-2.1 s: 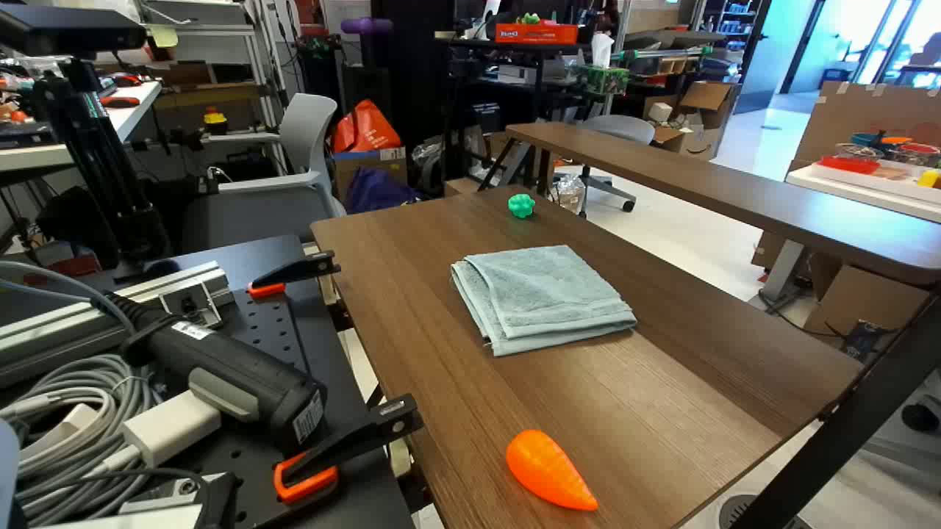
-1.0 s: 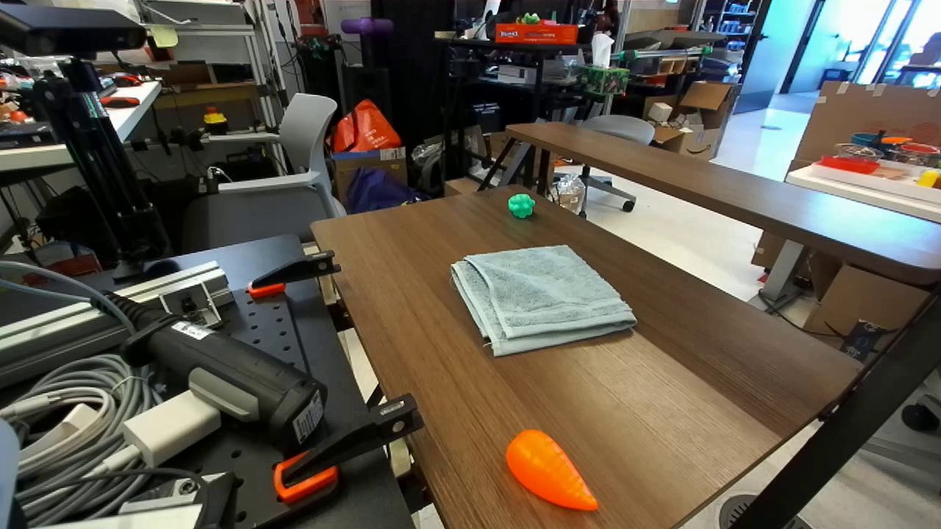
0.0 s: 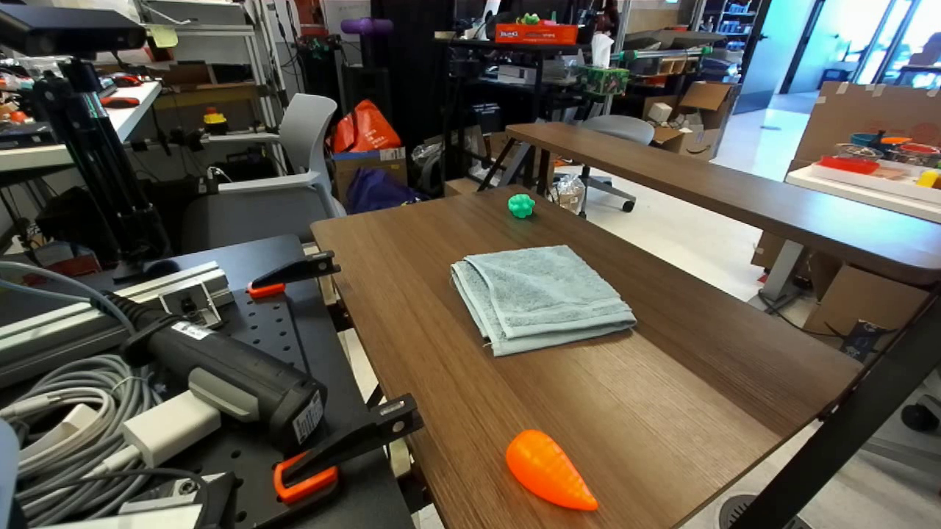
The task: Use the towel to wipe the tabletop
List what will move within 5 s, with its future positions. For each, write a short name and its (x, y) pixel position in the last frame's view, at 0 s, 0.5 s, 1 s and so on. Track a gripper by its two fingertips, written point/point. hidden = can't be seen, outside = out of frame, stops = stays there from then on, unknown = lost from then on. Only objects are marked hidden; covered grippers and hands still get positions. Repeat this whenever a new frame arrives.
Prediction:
folded light blue towel: (541, 297) (541, 297) (541, 297) (541, 297) (541, 297) (541, 297) (541, 297) (541, 297) (544, 297) (550, 297) (584, 308)
gripper: outside outside (617, 66)/(608, 36) (619, 88)/(610, 57) (541, 200)/(549, 172) (525, 286)/(539, 266) (519, 300)/(533, 283) (527, 293)/(545, 271) (521, 327)/(540, 300) (532, 325)/(548, 297) (558, 331)/(582, 309)

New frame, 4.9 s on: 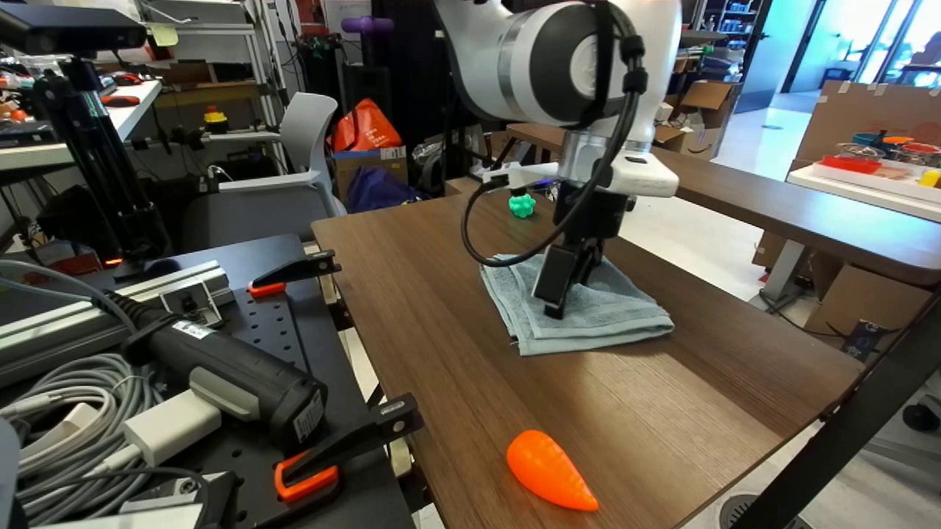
folded light blue towel: (573, 304) (656, 333) (672, 330) (692, 359) (713, 393) (717, 399) (661, 312) (621, 270) (591, 262) (545, 289) (489, 326)
gripper: (550, 329)/(572, 305) (623, 353)/(656, 335) (632, 353)/(665, 334) (685, 382)/(735, 362) (720, 458)/(772, 437) (687, 420)/(723, 391) (626, 326)/(660, 301) (593, 297)/(620, 270) (571, 288)/(593, 262) (535, 322)/(550, 295) (471, 359)/(478, 331)

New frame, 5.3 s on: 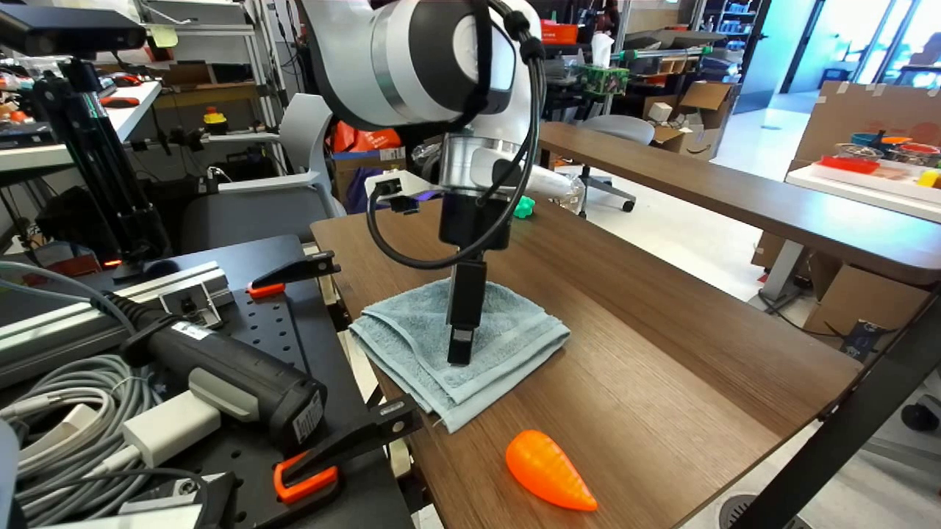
folded light blue towel: (459, 345) (443, 336) (448, 320) (430, 292) (398, 265) (375, 243) (390, 229) (429, 223) (465, 237) (500, 253) (507, 255)
gripper: (459, 360)/(460, 335) (447, 351)/(441, 325) (451, 344)/(449, 316) (443, 324)/(439, 290) (400, 297)/(385, 269) (380, 270)/(364, 246) (401, 256)/(390, 231) (432, 248)/(427, 220) (464, 266)/(465, 235) (504, 292)/(510, 255) (493, 282)/(498, 247)

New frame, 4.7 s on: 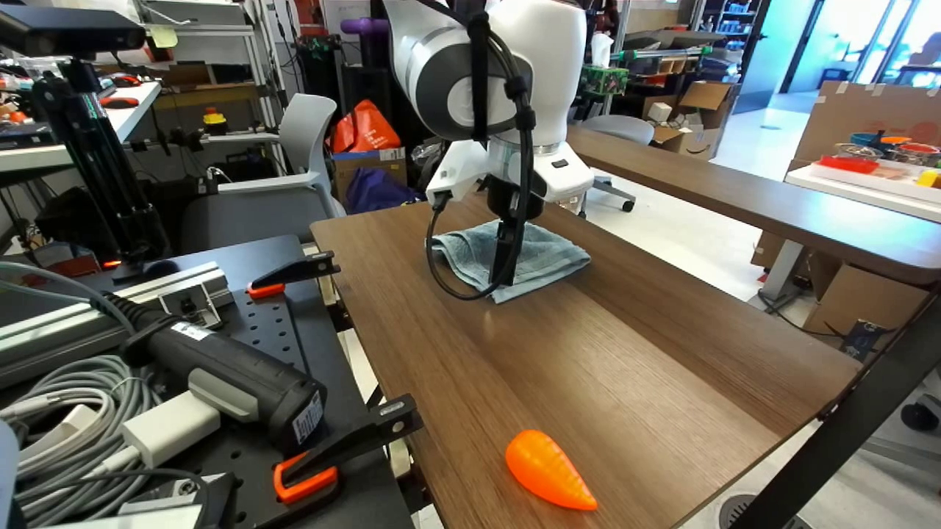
folded light blue towel: (512, 259) (507, 253) (510, 247) (525, 252) (545, 261) (562, 268) (579, 276) (619, 291) (619, 292) (609, 290) (600, 288)
gripper: (501, 290)/(507, 254) (493, 279)/(497, 245) (502, 276)/(507, 242) (514, 281)/(520, 246) (545, 295)/(559, 257) (545, 298)/(564, 260) (566, 301)/(586, 263) (703, 357)/(742, 317) (723, 363)/(772, 333) (671, 341)/(705, 303) (656, 273)/(680, 226)

